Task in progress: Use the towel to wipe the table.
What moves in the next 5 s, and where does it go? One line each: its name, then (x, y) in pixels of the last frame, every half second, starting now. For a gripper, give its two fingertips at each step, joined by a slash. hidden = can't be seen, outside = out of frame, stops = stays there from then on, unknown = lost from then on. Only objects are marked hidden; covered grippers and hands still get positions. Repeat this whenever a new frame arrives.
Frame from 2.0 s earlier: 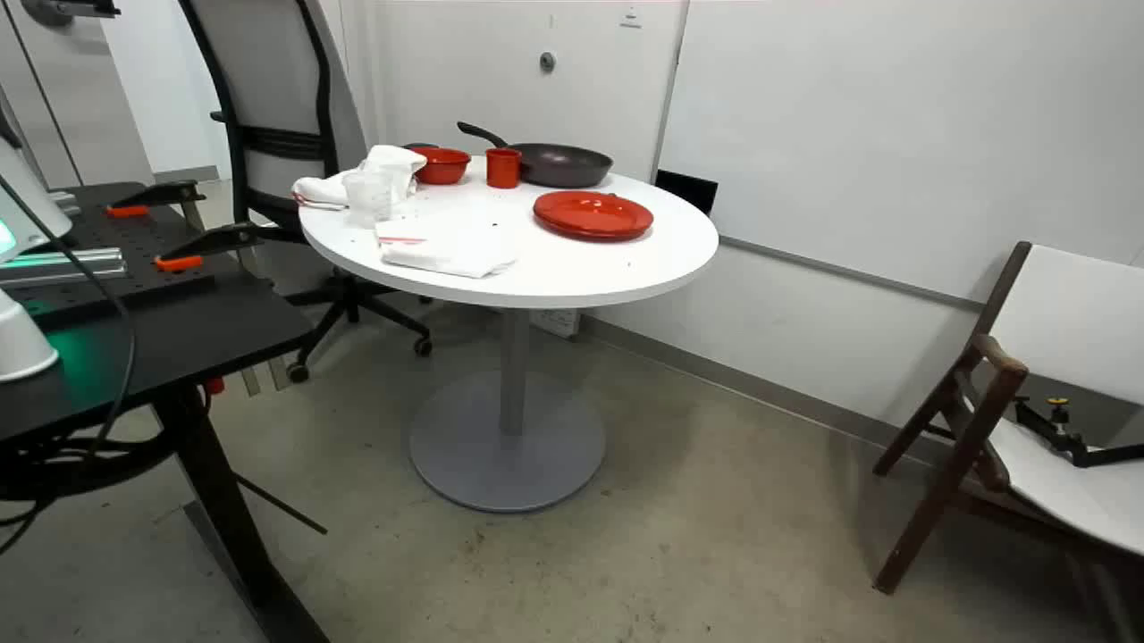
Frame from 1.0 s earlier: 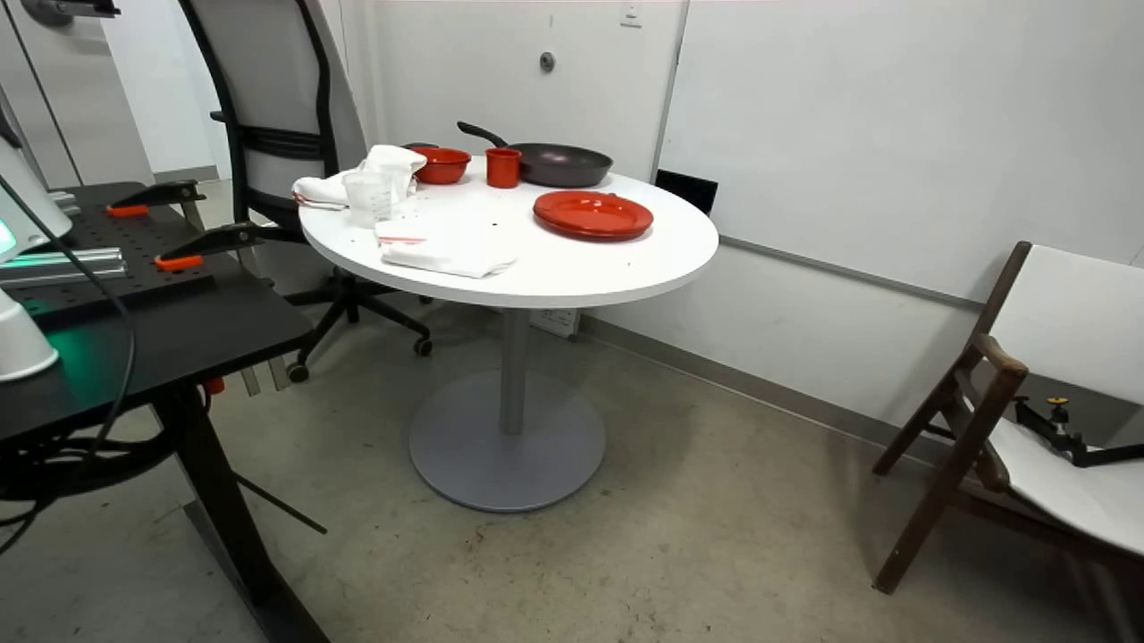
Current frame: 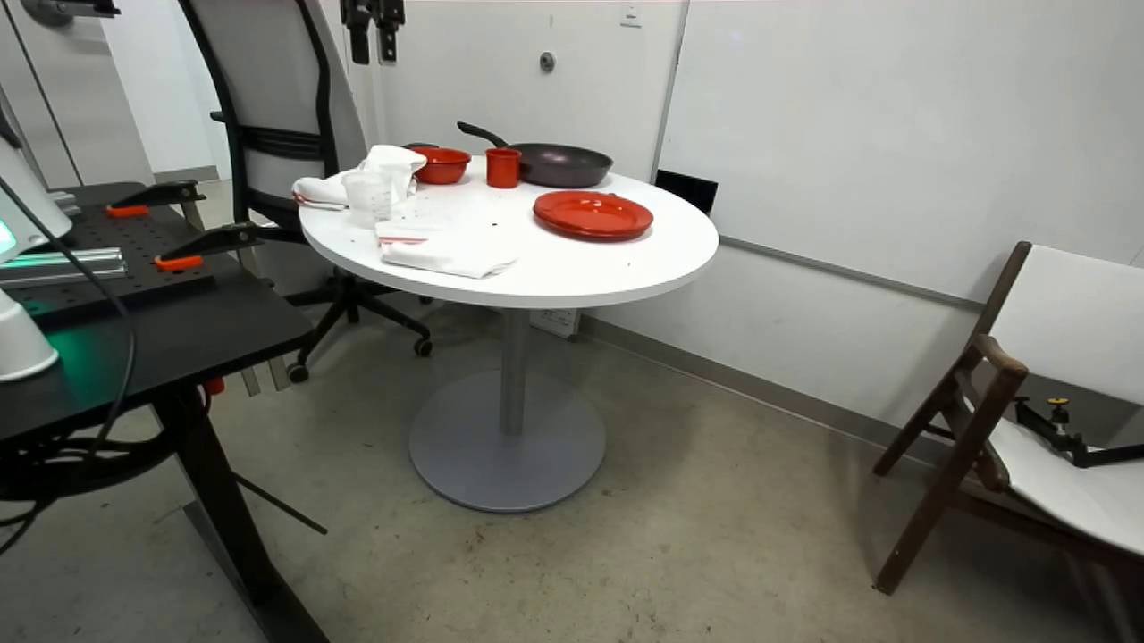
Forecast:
gripper: (388, 66)/(362, 66) (418, 154)/(393, 147) (420, 193)/(394, 183) (433, 217)/(402, 204) (453, 226)/(420, 213) (444, 255)/(412, 240) (445, 264)/(415, 250) (440, 263)/(428, 258) (432, 266)/(432, 266) (436, 255)/(436, 255) (437, 245)/(437, 245)

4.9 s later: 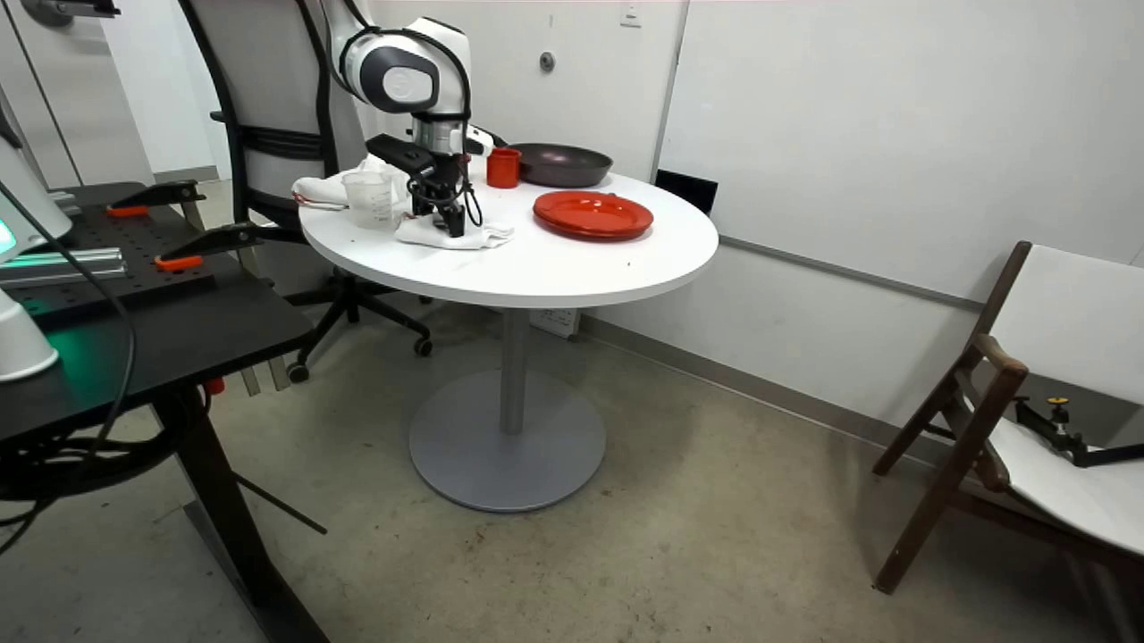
white towel with red stripes: (450, 225) (449, 220) (467, 202) (483, 198) (485, 201) (489, 208) (496, 226) (474, 227) (449, 223) stops
gripper: (437, 245)/(437, 245) (436, 240)/(436, 240) (451, 209)/(451, 209) (478, 194)/(478, 194) (473, 215)/(473, 215) (481, 226)/(481, 226) (489, 248)/(489, 248) (467, 254)/(467, 254) (434, 240)/(434, 240) (423, 237)/(423, 237) (428, 228)/(428, 228)

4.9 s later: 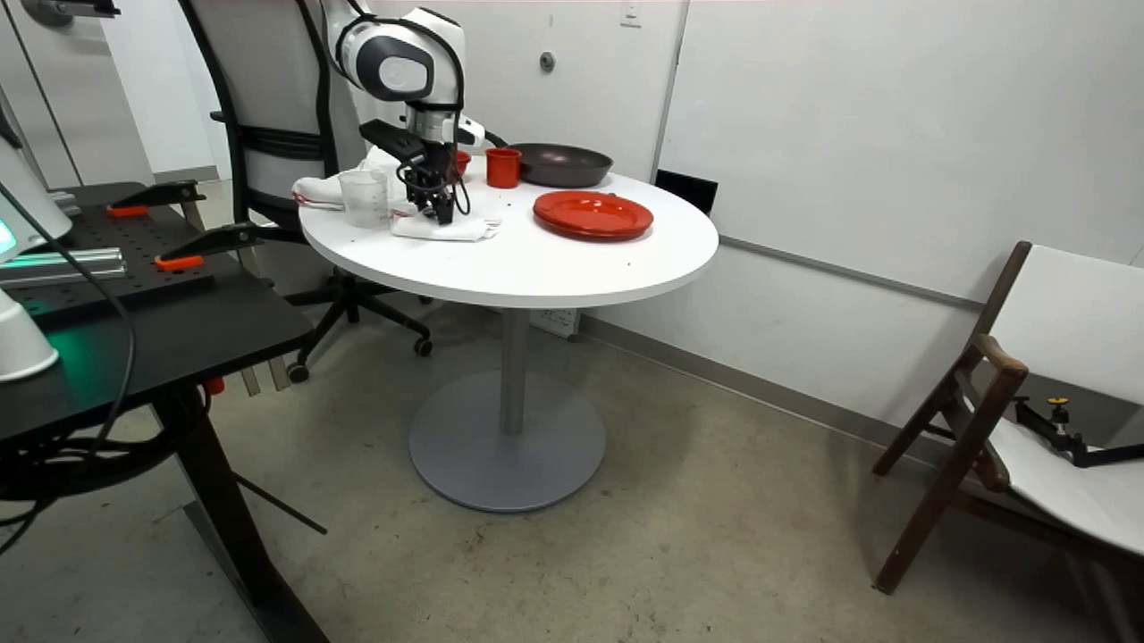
white towel with red stripes: (441, 220) (457, 208) (465, 201) (480, 195) (489, 198) (484, 208) (481, 217) (477, 231) (461, 240) (422, 242) (401, 241)
gripper: (426, 230)/(426, 230) (445, 212)/(445, 212) (461, 204)/(461, 204) (479, 192)/(479, 192) (486, 199)/(486, 199) (484, 223)/(484, 223) (481, 232)/(481, 232) (484, 234)/(484, 234) (448, 235)/(448, 235) (394, 234)/(394, 234) (367, 231)/(367, 231)

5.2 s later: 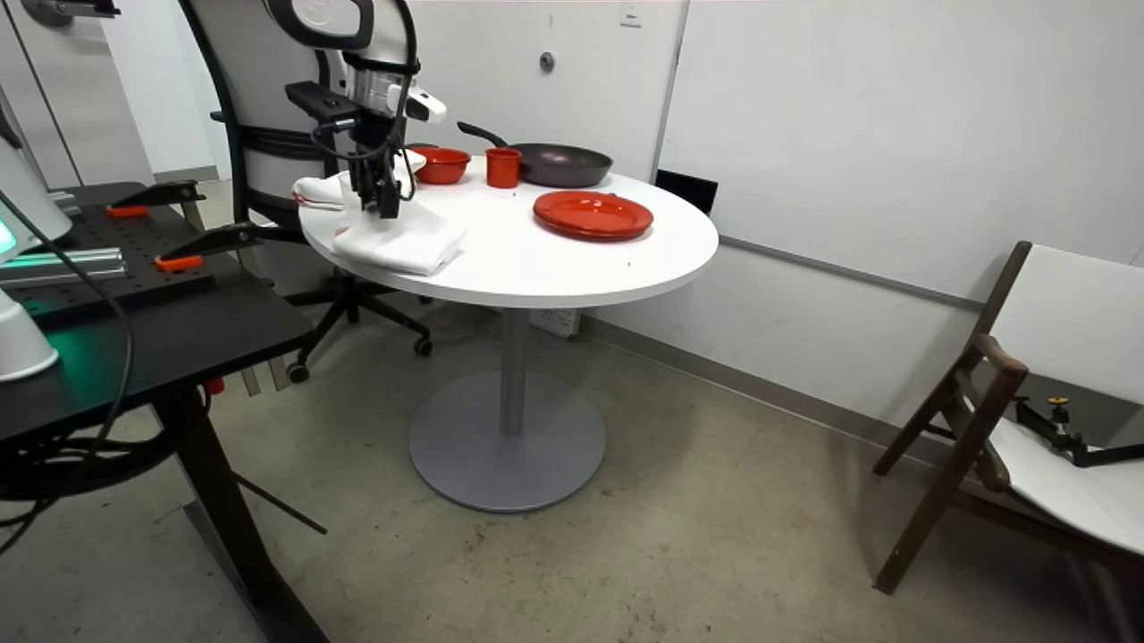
white towel with red stripes: (397, 239) (423, 221) (430, 218) (428, 216) (435, 216) stops
gripper: (369, 228)/(369, 228) (417, 203)/(417, 203) (431, 200)/(431, 200) (426, 205)/(426, 205) (441, 204)/(438, 203) (464, 195)/(445, 182) (491, 139)/(460, 119) (509, 62)/(473, 41) (488, 11)/outside outside outside

